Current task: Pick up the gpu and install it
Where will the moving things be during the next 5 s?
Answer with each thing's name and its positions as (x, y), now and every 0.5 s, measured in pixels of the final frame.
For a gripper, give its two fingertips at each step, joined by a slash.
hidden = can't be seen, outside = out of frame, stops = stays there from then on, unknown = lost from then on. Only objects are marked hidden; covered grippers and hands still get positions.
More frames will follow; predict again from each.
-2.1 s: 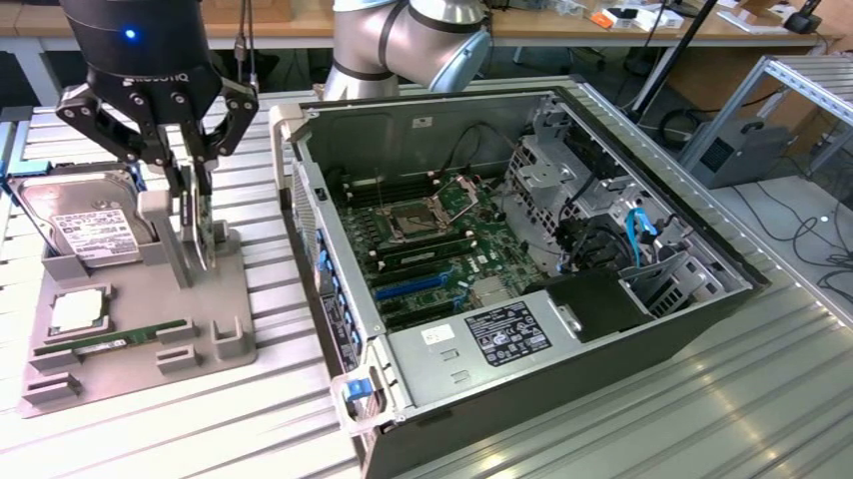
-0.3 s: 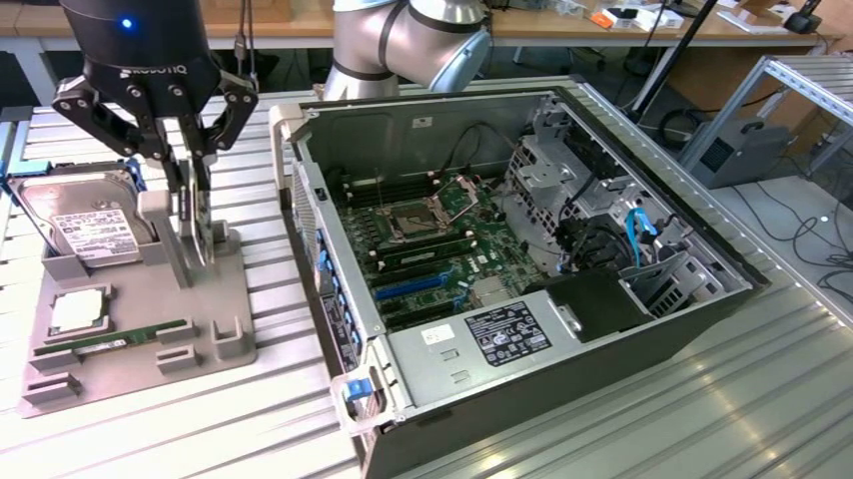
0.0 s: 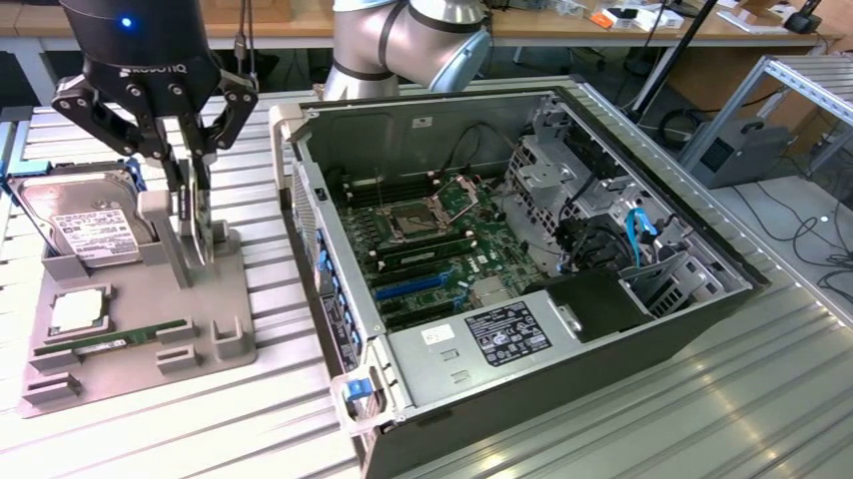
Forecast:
graphics card: (196, 208) (195, 204) (195, 202) (194, 200) (193, 198) (192, 197) (192, 195) (191, 194) stops
gripper: (203, 182)/(182, 184) (203, 179)/(181, 181) (202, 177)/(180, 179) (202, 175)/(179, 177) (201, 173)/(179, 175) (201, 171)/(178, 173) (200, 169)/(178, 171) (200, 167)/(177, 169) stops

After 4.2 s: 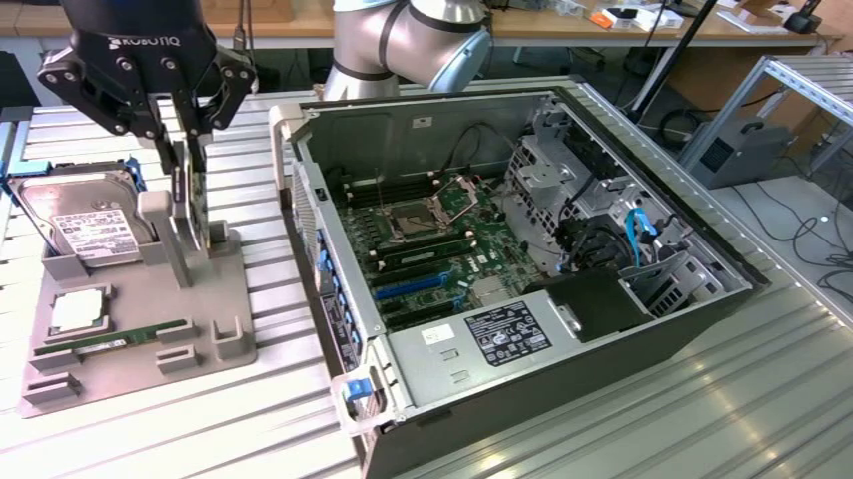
graphics card: (191, 192) (190, 189) (189, 186) (188, 184) (187, 181) (186, 179) (185, 177) (184, 175) stops
gripper: (199, 165)/(176, 167) (199, 163)/(176, 165) (198, 160)/(175, 162) (197, 158)/(174, 160) (197, 156)/(173, 157) (196, 153)/(173, 155) (195, 150)/(172, 152) (195, 149)/(171, 150) (194, 146)/(171, 148) stops

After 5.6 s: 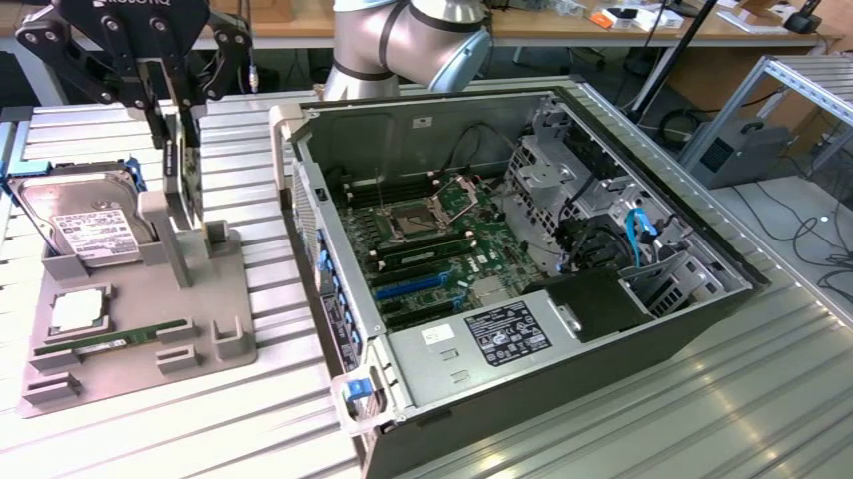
graphics card: (181, 168) (180, 166) (181, 165) (185, 164) (191, 163) (197, 162) (204, 161) (209, 161) (214, 160) (219, 159) (224, 158)
gripper: (193, 139)/(169, 141) (192, 138)/(168, 139) (192, 137)/(168, 138) (194, 136)/(170, 138) (202, 136)/(178, 137) (208, 135)/(185, 137) (215, 134)/(192, 136) (220, 134)/(197, 135) (224, 134)/(201, 135) (229, 133)/(206, 135) (233, 133)/(211, 134)

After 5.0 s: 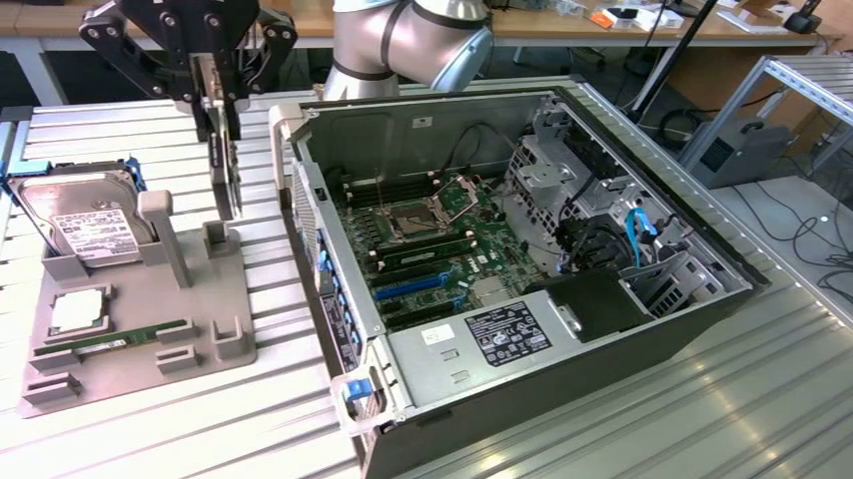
graphics card: (224, 158) (231, 158) (237, 157) (244, 156) (252, 155) (259, 154) (267, 153) (273, 152) (280, 152) (287, 151) (294, 150)
gripper: (233, 133)/(211, 134) (241, 132)/(219, 133) (247, 131)/(225, 133) (254, 131)/(232, 132) (260, 130)/(238, 132) (267, 130)/(246, 131) (273, 129)/(252, 130) (278, 129)/(257, 130) (284, 128)/(264, 129) (292, 127)/(271, 129) (300, 127)/(279, 128)

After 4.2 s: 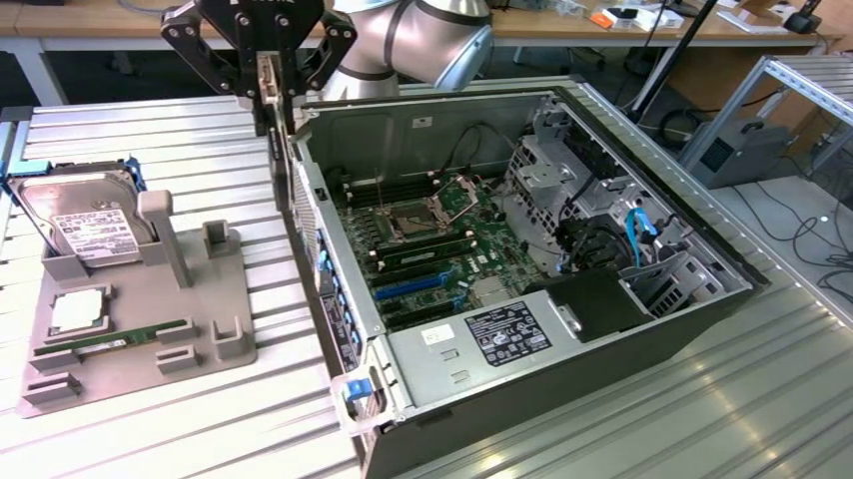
graphics card: (283, 152) (290, 151) (297, 150) (304, 149) (312, 148) (319, 147) (326, 146) (333, 145) (341, 144) (348, 143) (356, 143)
gripper: (287, 128)/(266, 129) (295, 127)/(274, 128) (302, 126)/(282, 128) (308, 126)/(288, 127) (316, 125)/(296, 126) (326, 124)/(306, 126) (332, 124)/(312, 125) (340, 123)/(321, 124) (346, 122)/(327, 124) (355, 122)/(336, 123) (361, 121)/(342, 122)

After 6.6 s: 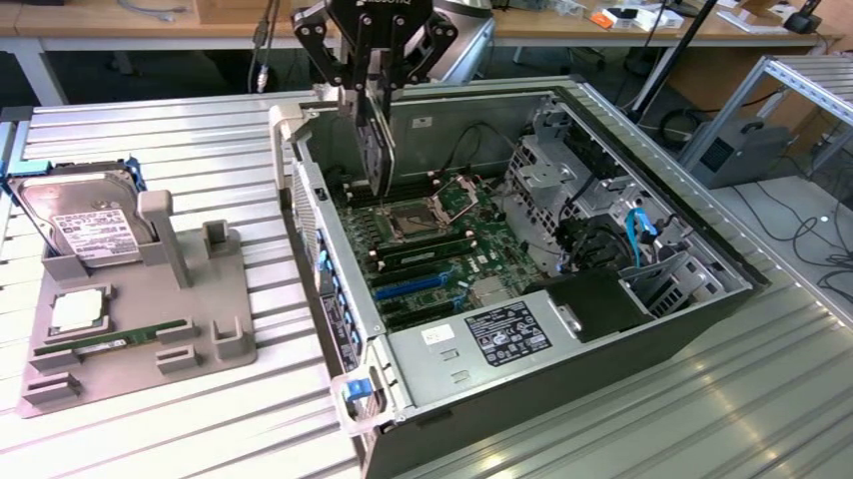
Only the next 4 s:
graphics card: (375, 141) (382, 140) (389, 139) (396, 138) (402, 138) (408, 137) (414, 137) (422, 136) (430, 135)
gripper: (381, 119)/(363, 120) (388, 119)/(370, 120) (394, 118)/(376, 119) (401, 117)/(384, 118) (407, 117)/(390, 118) (414, 116)/(397, 117) (419, 116)/(402, 117) (426, 115)/(410, 116) (434, 114)/(417, 115)

